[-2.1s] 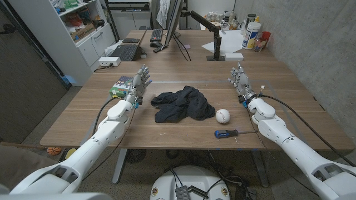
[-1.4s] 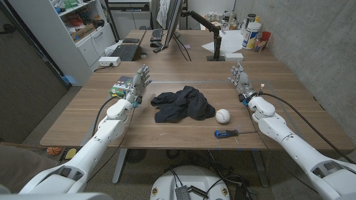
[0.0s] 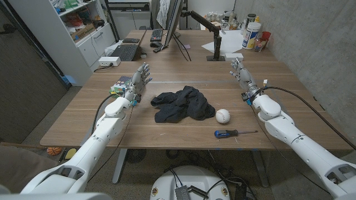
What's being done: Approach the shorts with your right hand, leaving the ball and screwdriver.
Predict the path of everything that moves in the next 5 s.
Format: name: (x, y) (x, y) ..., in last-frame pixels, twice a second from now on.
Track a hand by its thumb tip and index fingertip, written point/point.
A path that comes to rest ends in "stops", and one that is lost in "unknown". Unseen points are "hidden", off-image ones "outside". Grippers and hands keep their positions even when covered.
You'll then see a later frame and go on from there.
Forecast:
right robot hand: (239, 65)/(236, 58) (238, 65)/(235, 58) (232, 66)/(229, 58) (226, 67)/(224, 58) (218, 68)/(217, 59) (210, 70)/(210, 59) (206, 74)/(205, 62) (202, 77)/(200, 64) (198, 81)/(196, 66) (195, 84)/(192, 68) (191, 88)/(187, 71)

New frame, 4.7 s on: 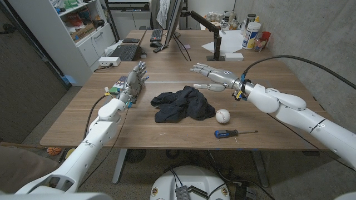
right robot hand: (194, 86)/(190, 69) (189, 89)/(185, 73) (187, 91)/(182, 75) (185, 92)/(179, 76) (183, 93)/(178, 78) (181, 95)/(175, 79) (179, 97)/(173, 81) (178, 99)/(171, 84) (178, 100)/(171, 85) (179, 101)/(171, 87) (179, 103)/(172, 88)

